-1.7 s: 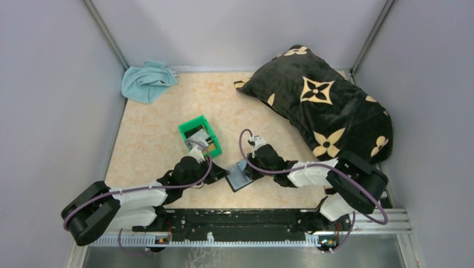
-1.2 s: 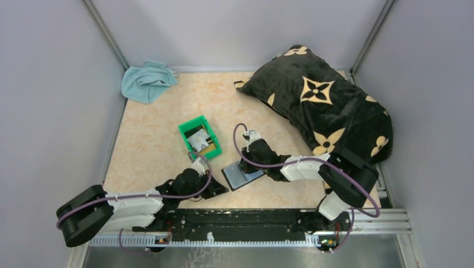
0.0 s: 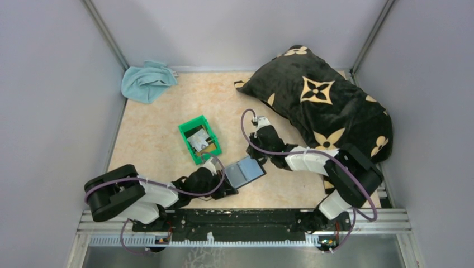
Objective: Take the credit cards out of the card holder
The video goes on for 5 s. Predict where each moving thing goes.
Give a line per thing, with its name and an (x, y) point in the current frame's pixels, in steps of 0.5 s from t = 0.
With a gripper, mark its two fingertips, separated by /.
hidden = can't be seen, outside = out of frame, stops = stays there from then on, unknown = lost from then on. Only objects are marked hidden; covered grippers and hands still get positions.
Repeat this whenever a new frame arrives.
robot's left gripper: (237, 191)/(237, 191) (234, 189)/(234, 189) (235, 189)/(235, 189) (239, 173)/(239, 173) (224, 176)/(225, 176) (227, 178)/(227, 178) (228, 178)/(228, 178) (229, 177)/(229, 177) (230, 178)/(231, 177) (233, 177)/(235, 176) (236, 171)/(237, 170)
robot's right gripper: (247, 151)/(247, 151) (245, 152)/(245, 152) (251, 157)/(251, 157) (247, 149)/(247, 149) (244, 165)/(244, 165) (247, 169)/(247, 169) stops

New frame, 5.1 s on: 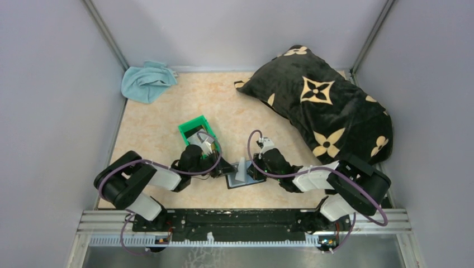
dark grey credit card: hidden (238, 175) (238, 175) (237, 174) (236, 174) (238, 174) (239, 174) (240, 174) (241, 173) (244, 169) (247, 168)
robot's left gripper: (237, 170)/(237, 170) (242, 168)/(243, 168) (251, 171)/(252, 171) (237, 171)/(238, 171) (228, 178)/(230, 177) (230, 178)/(232, 177) (231, 175)/(233, 175) (232, 177)/(234, 177) (234, 176)/(236, 175) (238, 172)/(240, 172) (244, 167)/(245, 167)
robot's right gripper: (246, 171)/(246, 171) (251, 166)/(251, 166) (255, 164)/(255, 164) (248, 168)/(248, 168) (244, 172)/(244, 172) (244, 172)/(244, 172) (245, 173)/(245, 173) stops

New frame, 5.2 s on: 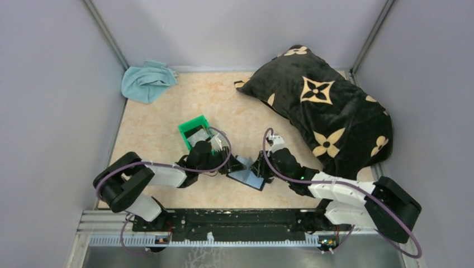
dark grey credit card: (248, 168) (252, 171) (257, 176) stops
robot's left gripper: (245, 168)/(246, 167) (248, 170)/(249, 169) (256, 172)/(257, 172) (253, 172)/(254, 172) (238, 168)/(238, 168) (239, 170)/(239, 170) (241, 173)/(241, 173) (243, 174)/(243, 174) (245, 180)/(245, 180) stops
robot's right gripper: (250, 167)/(254, 166) (252, 169)/(258, 168) (261, 160)/(267, 159) (266, 169)/(267, 169) (266, 174)/(266, 174) (262, 173)/(266, 173) (260, 173)/(261, 173) (256, 172)/(261, 172) (261, 171)/(267, 171) stops

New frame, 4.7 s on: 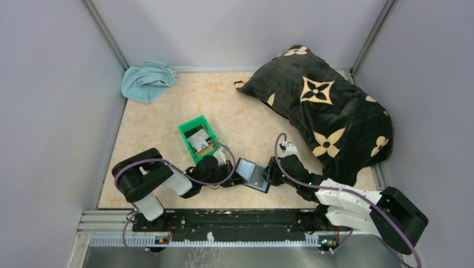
robot's left gripper: (246, 181)/(246, 181) (247, 181)/(247, 181) (247, 181)/(247, 181) (247, 181)/(247, 181) (249, 181)/(249, 181) (249, 181)/(249, 181) (241, 178)/(241, 178) (233, 173)/(233, 173) (230, 170)/(230, 170) (231, 179)/(231, 179) (229, 176)/(229, 176)
robot's right gripper: (261, 173)/(267, 173) (261, 173)/(265, 173) (260, 174)/(263, 174) (259, 173)/(262, 173) (253, 178)/(255, 177) (254, 174)/(254, 174) (260, 171)/(260, 171) (263, 167)/(264, 167) (259, 167)/(263, 167) (261, 171)/(265, 170) (260, 173)/(265, 173)

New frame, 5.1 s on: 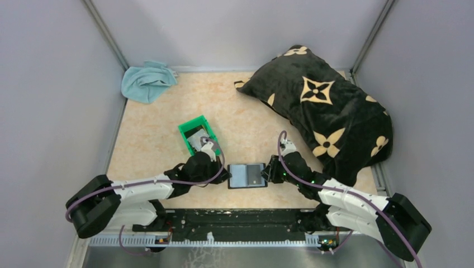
dark grey credit card: (254, 175) (254, 175) (256, 175) (255, 175) (255, 175) (254, 176) (253, 177) (252, 176) (249, 175) (241, 175) (241, 175)
robot's right gripper: (260, 173)/(263, 173) (258, 175)/(262, 175) (256, 174)/(261, 174) (257, 174)/(262, 174) (256, 175)/(261, 174) (255, 177)/(260, 177) (254, 177)/(259, 176) (248, 175)/(253, 174) (244, 177)/(249, 176) (236, 173)/(241, 172) (239, 174)/(244, 173)

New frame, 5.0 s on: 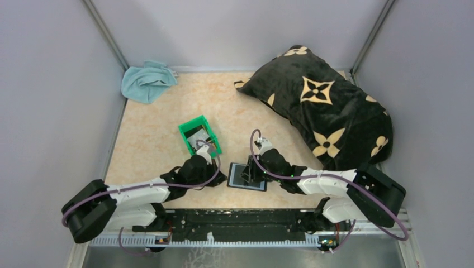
dark grey credit card: (241, 175) (244, 175) (246, 175) (247, 175) (248, 176) (248, 176) stops
robot's left gripper: (227, 177)/(227, 177) (236, 175)/(236, 175) (237, 177)/(237, 177) (240, 177)/(240, 177) stops
robot's right gripper: (240, 174)/(245, 173) (246, 178)/(251, 178) (248, 178)/(253, 178) (248, 179)/(254, 178) (251, 181)/(254, 181) (253, 180)/(253, 180) (256, 176)/(256, 176) (254, 178)/(258, 178) (251, 178)/(255, 178) stops

